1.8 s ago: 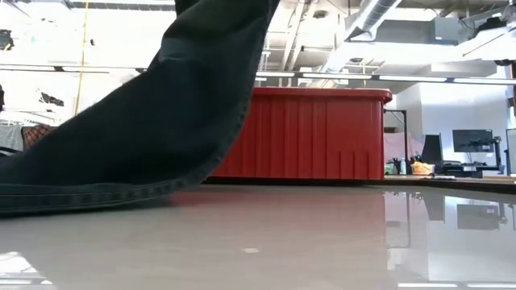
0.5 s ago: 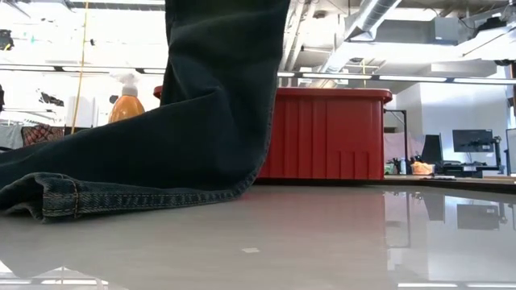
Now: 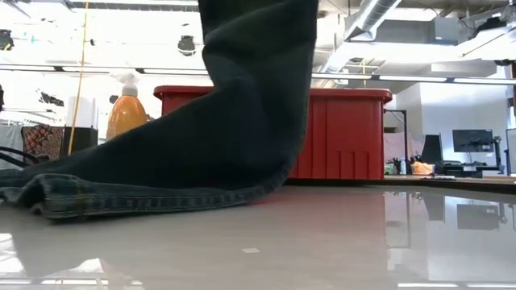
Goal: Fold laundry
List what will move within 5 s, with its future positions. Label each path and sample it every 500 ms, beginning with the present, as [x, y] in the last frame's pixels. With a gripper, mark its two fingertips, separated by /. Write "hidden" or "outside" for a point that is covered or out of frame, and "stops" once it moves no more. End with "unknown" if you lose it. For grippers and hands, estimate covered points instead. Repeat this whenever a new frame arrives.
dark blue jeans: [206, 113] [203, 112] [201, 111] [199, 111] [260, 93] [319, 82] [341, 83] [386, 85] [425, 85] [431, 85] [429, 80]
robot's right gripper: outside outside outside outside [253, 0]/[254, 1] outside outside outside outside outside outside

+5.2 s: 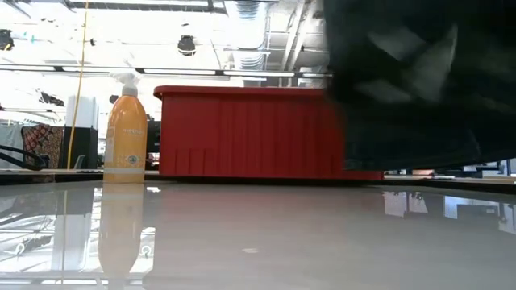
dark blue jeans: [427, 77] [433, 82] [438, 88] [435, 89] [431, 89] [417, 90] [405, 90] [393, 90] [367, 89] [294, 81] [270, 81]

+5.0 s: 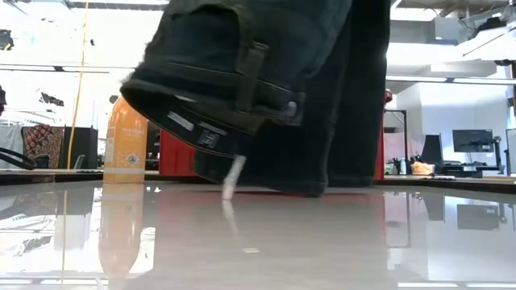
dark blue jeans: [270, 81] [274, 79] [246, 81] [266, 78] [286, 75] [297, 72] [270, 69] [302, 82] [339, 94] [356, 98] [291, 78]

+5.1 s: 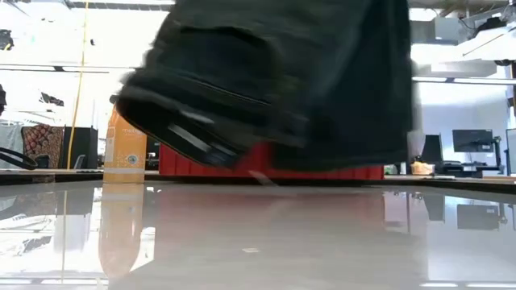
dark blue jeans: [274, 72] [246, 68] [251, 77] [257, 85] [262, 93] [259, 95] [268, 80] [269, 88] [268, 103] [266, 118] [269, 131]
robot's left gripper: outside outside outside outside outside outside outside outside outside outside [252, 94]/[253, 93]
robot's right gripper: outside outside outside outside outside outside outside outside outside outside [315, 115]/[315, 121]

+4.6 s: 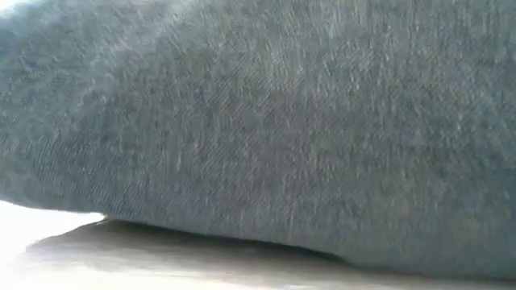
dark blue jeans: [266, 121] [270, 133] [274, 145] [276, 149] [278, 157] [318, 162] [368, 170] [366, 171] [351, 167] [336, 163] [364, 159]
robot's left gripper: [262, 16]/[262, 15] [246, 109]/[249, 105] [230, 63]/[238, 47] [195, 62]/[200, 46] [147, 89]/[152, 76] [141, 108]/[149, 91] [209, 115]/[215, 104] [310, 165]/[315, 159] [279, 108]/[280, 108] [246, 52]/[246, 52] [184, 87]/[189, 82]
robot's right gripper: outside/[315, 3] [318, 123]/[317, 130] [330, 50]/[328, 71] outside [186, 178]/[186, 179] [262, 156]/[263, 156] [351, 127]/[351, 128] [488, 212]/[487, 213] [365, 58]/[365, 59] [312, 163]/[312, 164] [415, 215]/[414, 215]

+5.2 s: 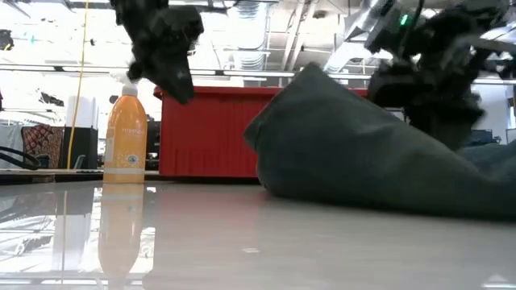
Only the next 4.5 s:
dark blue jeans: [387, 157] [390, 159] [408, 163] [401, 162] [399, 166] [409, 167] [421, 167] [421, 167] [418, 168] [416, 168]
robot's left gripper: [187, 105]/[193, 100] [249, 146]/[252, 140] [320, 183]/[321, 182] [275, 174]/[275, 174] [265, 147]/[265, 146] [228, 123]/[231, 116] [210, 146]/[214, 140] [196, 158]/[201, 153] stops
robot's right gripper: [413, 164]/[413, 165] [514, 139]/[514, 140] [489, 159]/[490, 159] [403, 89]/[403, 89] [348, 173]/[348, 173] [410, 191]/[410, 191] [365, 110]/[365, 110] [344, 168]/[345, 169] [326, 149]/[327, 149] [320, 145]/[321, 145]

